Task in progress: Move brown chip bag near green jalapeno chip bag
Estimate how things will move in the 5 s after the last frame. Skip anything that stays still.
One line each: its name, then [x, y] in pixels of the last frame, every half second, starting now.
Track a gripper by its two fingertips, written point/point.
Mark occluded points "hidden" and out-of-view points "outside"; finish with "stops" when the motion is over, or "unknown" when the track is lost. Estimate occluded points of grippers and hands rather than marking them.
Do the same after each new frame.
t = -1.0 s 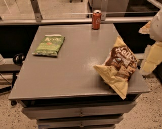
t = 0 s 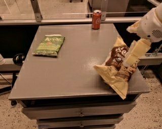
brown chip bag: [118, 66] [118, 66] [118, 66] [117, 65] [116, 63] [115, 66] [113, 68] [99, 62] [84, 53] [75, 44] [74, 37]
robot gripper: [125, 65]/[127, 29] [121, 60]/[126, 28] [122, 55]/[131, 25] [117, 54]/[124, 36] [112, 53]/[117, 47] [111, 49]/[113, 47] [108, 48]/[110, 46] [91, 42]/[93, 40] [74, 34]/[76, 32] [68, 25]/[70, 23] [69, 18]/[71, 16]

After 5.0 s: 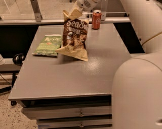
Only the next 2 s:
brown chip bag: [74, 37] [74, 39] [73, 41] stops
robot gripper: [69, 18]/[71, 16] [70, 19]/[75, 9] [70, 21]/[78, 1] [78, 24]/[84, 1] [86, 27]/[90, 0]

